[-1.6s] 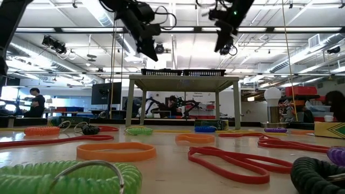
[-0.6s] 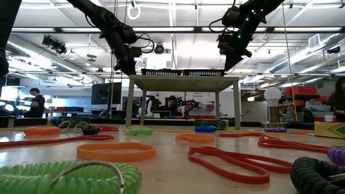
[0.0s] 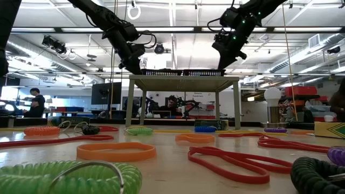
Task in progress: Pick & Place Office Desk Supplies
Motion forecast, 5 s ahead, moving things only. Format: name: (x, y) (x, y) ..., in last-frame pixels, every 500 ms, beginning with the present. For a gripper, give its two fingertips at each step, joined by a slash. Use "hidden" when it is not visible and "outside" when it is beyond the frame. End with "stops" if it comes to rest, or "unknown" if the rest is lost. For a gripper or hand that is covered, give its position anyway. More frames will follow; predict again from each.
robot's left gripper: (143, 77)/(143, 77) (147, 74)/(147, 74) (142, 61)/(142, 61) (134, 44)/(134, 44) (129, 45)/(129, 44) (131, 43)/(131, 42) (137, 47)/(137, 47) (139, 51)/(139, 51) (139, 50)/(139, 49) (138, 49)/(138, 49) (139, 53)/(139, 53)
robot's right gripper: (218, 70)/(218, 70) (217, 60)/(217, 60) (212, 54)/(212, 54) (202, 40)/(202, 40) (261, 45)/(261, 46) outside outside outside outside outside (262, 83)/(263, 84)

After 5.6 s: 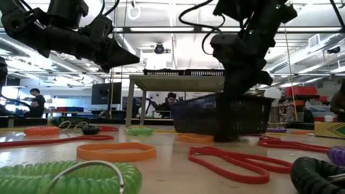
black plastic basket: (222, 116) (223, 116) (223, 117) (205, 96) (193, 77) (184, 58) (184, 63) (183, 65) stops
robot's left gripper: (139, 60)/(139, 60) (139, 61)/(139, 61) (139, 61)/(139, 61) (138, 63)/(138, 63) (131, 59)/(131, 58) stops
robot's right gripper: (225, 99)/(229, 102) (194, 78)/(206, 87) (195, 104)/(205, 108) (204, 94)/(205, 94) (205, 48)/(205, 48) (191, 49)/(191, 49) (190, 55)/(189, 55) (188, 57)/(188, 56) (187, 56)/(187, 56) (186, 56)/(185, 55) (184, 56)/(184, 55)

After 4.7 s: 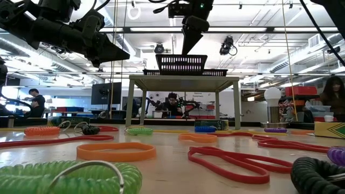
green spiral wrist coil: (139, 131) (139, 131) (139, 131) (139, 131) (139, 131) (139, 131) (139, 131) (139, 131) (139, 131) (139, 132) (146, 104)
robot's left gripper: (130, 56)/(130, 56) (130, 56)/(130, 56) (130, 56)/(130, 56) (130, 56)/(130, 56) (129, 55)/(129, 55) (128, 70)/(128, 70) (140, 94)/(140, 94) (169, 84)/(168, 78) (137, 103)/(136, 102) (141, 133)/(139, 135) (145, 107)/(145, 107)
robot's right gripper: (184, 56)/(184, 55) (184, 56)/(184, 55) (184, 56)/(184, 55) (181, 50)/(181, 50) (208, 51)/(208, 52) (229, 78)/(229, 78) (235, 74)/(236, 75) (225, 92)/(226, 93) stops

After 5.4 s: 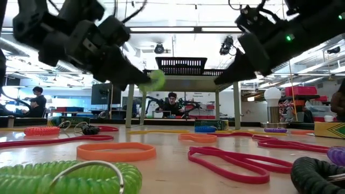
green spiral wrist coil: (151, 81) (147, 79) (143, 76) (142, 76) (148, 73) (179, 34) (203, 52) hidden hidden hidden hidden
robot's left gripper: (148, 78)/(148, 78) (138, 73)/(137, 73) (138, 73)/(137, 73) (137, 73)/(137, 73) (142, 66)/(138, 62) (130, 61)/(128, 57) (125, 69)/(125, 67) (125, 70)/(124, 67) (124, 74)/(123, 72) (124, 70)/(123, 67) (125, 74)/(125, 74)
robot's right gripper: (213, 81)/(214, 81) (187, 62)/(188, 64) (161, 45)/(162, 45) (145, 73)/(144, 68) (149, 75)/(149, 74) (184, 30)/(184, 30) (205, 51)/(206, 51) (202, 69)/(205, 69) (205, 47)/(207, 47) (213, 48)/(213, 48) (217, 57)/(217, 58)

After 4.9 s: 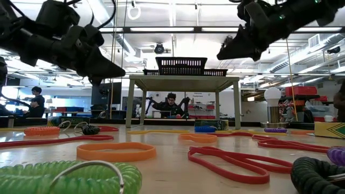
red rubber band: (106, 129) (106, 129) (106, 129) (106, 129) (107, 121) (109, 88) hidden hidden hidden hidden hidden
robot's left gripper: (125, 74)/(125, 73) (114, 88)/(114, 87) (97, 125)/(100, 125) (99, 125)/(106, 126) (100, 129)/(101, 130) (128, 67)/(128, 67) (150, 36)/(150, 36) (161, 69)/(161, 69) (162, 71)/(163, 71) (159, 67)/(162, 68) (156, 65)/(158, 68)
robot's right gripper: (217, 57)/(217, 58) (220, 59)/(220, 60) (233, 68)/(233, 69) (233, 66)/(233, 66) (233, 64)/(233, 65) stops

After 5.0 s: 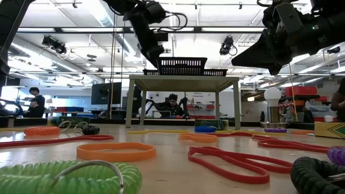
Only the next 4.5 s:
robot's left gripper: (156, 65)/(158, 68) (140, 58)/(140, 58) (128, 62)/(128, 62) (124, 77)/(124, 77) (127, 66)/(127, 66) (130, 80)/(129, 80) stops
robot's right gripper: (232, 62)/(232, 63) (233, 62)/(233, 62) (234, 61)/(234, 61) (233, 48)/(232, 48) (272, 70)/(272, 70) (220, 104)/(224, 104) (208, 119)/(209, 119) (211, 117)/(211, 117) (207, 104)/(208, 104) (210, 119)/(210, 119)

